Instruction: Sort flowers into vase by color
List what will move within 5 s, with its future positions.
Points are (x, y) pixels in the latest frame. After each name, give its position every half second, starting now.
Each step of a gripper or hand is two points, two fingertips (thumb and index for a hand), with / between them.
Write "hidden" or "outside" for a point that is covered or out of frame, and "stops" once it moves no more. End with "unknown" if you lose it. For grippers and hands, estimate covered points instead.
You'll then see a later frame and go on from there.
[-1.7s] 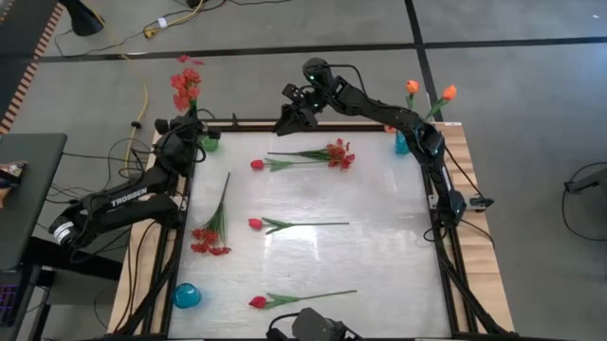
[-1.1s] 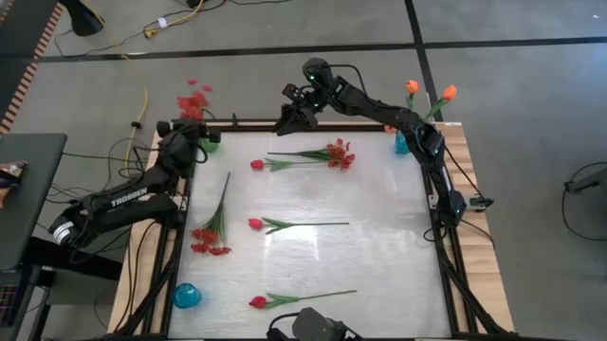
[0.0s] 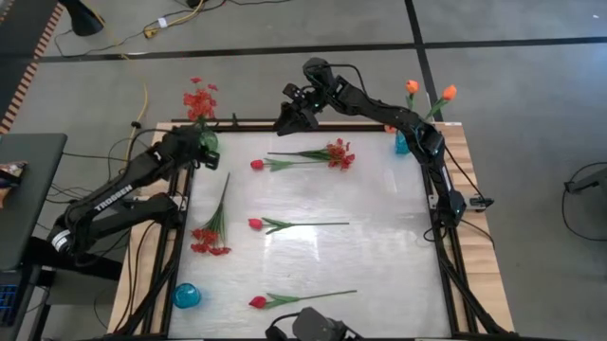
red flower bunch: (321, 154) (321, 154) (321, 154) (321, 154) (321, 154) (321, 154) (321, 155) (318, 156) (313, 145) (304, 121) (301, 105)
human hand: outside outside outside outside outside (349, 339)/(354, 332) outside (330, 339)/(336, 335) (323, 339)/(325, 332) (316, 339)/(314, 325) outside
robot's left gripper: (201, 144)/(207, 146) (220, 161)/(225, 165) (225, 199)/(227, 203) (231, 202)/(233, 207) (236, 196)/(238, 201) (236, 194)/(238, 199) (236, 193)/(238, 198) (236, 194)/(238, 198) (236, 195)/(238, 199) (247, 198)/(248, 201) (246, 192)/(244, 195)
robot's right gripper: (278, 133)/(271, 129) (276, 137)/(269, 134) (275, 156)/(265, 154) (276, 156)/(272, 148) (293, 153)/(296, 142) (303, 159)/(306, 148) (309, 162)/(312, 153) (311, 161)/(312, 159) (301, 149)/(301, 147) (298, 122)/(298, 120) (289, 112)/(289, 111)

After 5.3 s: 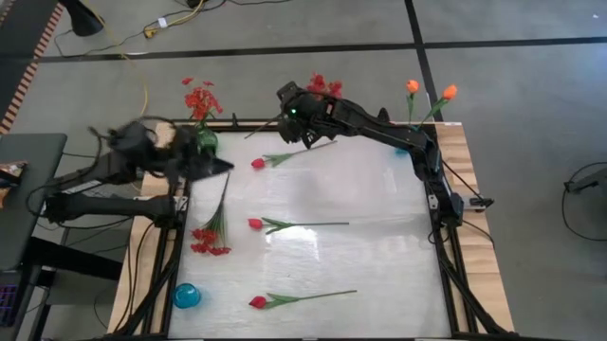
red flower bunch: (303, 101) (280, 107) (267, 109) (263, 110) (259, 111) (257, 112) (256, 111) (256, 108) (251, 86) (209, 40) (190, 53)
robot's left gripper: (234, 168)/(230, 171) (237, 130)/(237, 133) (234, 126)/(236, 127) (234, 130)/(236, 132) (236, 135)/(237, 136) (238, 135)/(238, 136) (238, 137)/(238, 137) (238, 134)/(238, 134) (237, 114)/(237, 114) (211, 70)/(211, 70) (176, 53)/(176, 53)
robot's right gripper: (289, 110)/(288, 109) (266, 116)/(265, 115) (252, 121)/(251, 120) (246, 127)/(245, 126) (242, 124)/(242, 123) (241, 127)/(240, 126) (239, 126)/(238, 125) (240, 126)/(238, 124) (251, 122)/(245, 106) (291, 98)/(291, 74) (312, 87)/(310, 66)

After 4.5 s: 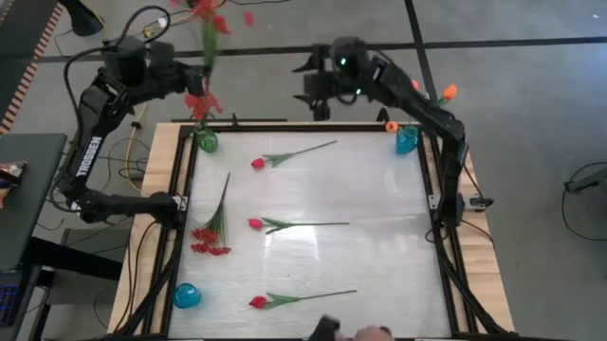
red flower bunch: (209, 40) (190, 53) (171, 66) (155, 80) (152, 94) (155, 90) (164, 86) (183, 83) (201, 82) stops
human hand: (337, 336)/(358, 332) (345, 330)/(360, 320) (353, 323)/(362, 308) (360, 317)/(364, 298) (359, 317)/(363, 298) (352, 325)/(349, 313) outside outside outside outside outside
robot's left gripper: (211, 70)/(211, 70) (176, 53)/(176, 53) (171, 81)/(171, 81) (168, 96)/(168, 96) (169, 109)/(169, 109) (173, 104)/(173, 104) (175, 101)/(175, 101) (213, 97)/(213, 97) (229, 103)/(229, 103) stops
robot's right gripper: (291, 98)/(291, 74) (312, 87)/(310, 66) (317, 84)/(314, 64) (317, 85)/(314, 64) (317, 85)/(314, 65) (314, 86)/(309, 67) (278, 96)/(269, 78) (252, 121)/(245, 102) (246, 130)/(241, 113) (246, 130)/(242, 116) (244, 129)/(243, 125)

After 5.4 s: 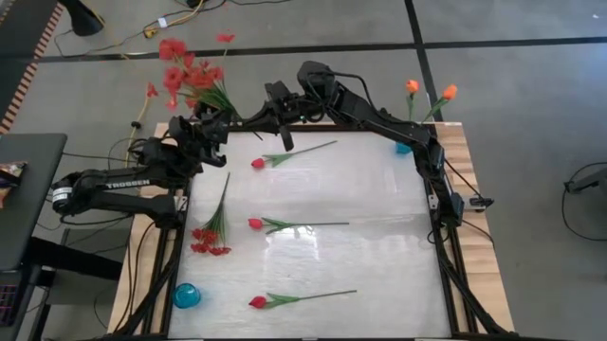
red flower bunch: (202, 86) (203, 91) (203, 94) (202, 94) (198, 93) (188, 94) (178, 96) (175, 100) (169, 98) (164, 96) (162, 97)
robot's left gripper: (231, 107)/(231, 109) (235, 113)/(236, 122) (236, 110)/(238, 117) (235, 110)/(236, 114) (237, 112)/(237, 112) (230, 116)/(230, 116) (200, 112)/(200, 112) (188, 119)/(188, 119) (185, 123)/(185, 123) (178, 107)/(178, 107) (178, 107)/(178, 107)
robot's right gripper: (244, 127)/(243, 126) (248, 128)/(248, 127) (246, 130)/(246, 128) (246, 127)/(246, 126) (247, 130)/(246, 123) (268, 101)/(265, 87) (278, 82)/(278, 69) (282, 77)/(282, 64) (287, 76)/(287, 64) (290, 73)/(290, 62) (292, 72)/(292, 60)

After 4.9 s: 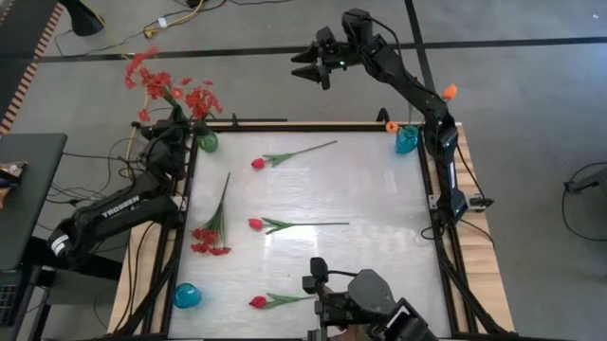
red flower bunch: (163, 96) (156, 102) (166, 102) (175, 102) (182, 103) (186, 106) (192, 109) stops
human hand: (331, 337)/(340, 325) (334, 334)/(344, 320) (335, 334)/(345, 321) (336, 333)/(346, 319) (337, 332)/(347, 318) (337, 332)/(348, 318) (338, 332)/(348, 318) (337, 332)/(348, 318) (335, 334)/(345, 321) (329, 334)/(336, 320) (314, 323)/(316, 303)
robot's left gripper: (179, 105)/(179, 105) (176, 110)/(176, 110) (181, 109)/(181, 109) (186, 109)/(186, 109) (193, 115)/(193, 115) (195, 120)/(195, 120) (195, 121)/(201, 120) (197, 123)/(208, 123) (193, 126)/(203, 127) (214, 153)/(223, 156) (224, 170)/(231, 174)

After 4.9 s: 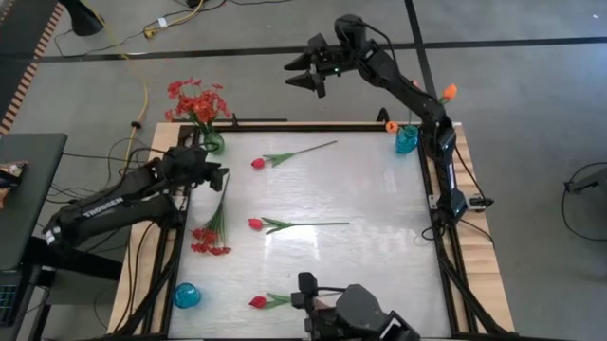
red flower bunch: (214, 224) (214, 224) (214, 224) (216, 224) (222, 219) (229, 204) (227, 171) (232, 161) (239, 157) (246, 153) (248, 152)
human hand: (315, 323)/(316, 302) (313, 325)/(314, 306) (309, 328)/(311, 310) (308, 330)/(310, 312) (306, 331)/(308, 314) (304, 332)/(306, 317) (280, 336)/(296, 307) outside outside outside outside
robot's left gripper: (221, 165)/(228, 169) (232, 194)/(240, 198) (217, 209)/(227, 213) (215, 214)/(225, 219) (225, 215)/(227, 216) (238, 204)/(239, 204) (234, 163)/(234, 163) (229, 137)/(229, 137) (250, 139)/(250, 139) (248, 138)/(248, 138) (246, 134)/(247, 135)
robot's right gripper: (286, 81)/(285, 68) (285, 87)/(284, 75) (283, 91)/(282, 79) (284, 95)/(282, 82) (284, 96)/(282, 83) (284, 97)/(281, 84) (279, 110)/(271, 90) (254, 123)/(246, 108) (243, 122)/(236, 112) (242, 121)/(238, 116) (242, 121)/(241, 120)

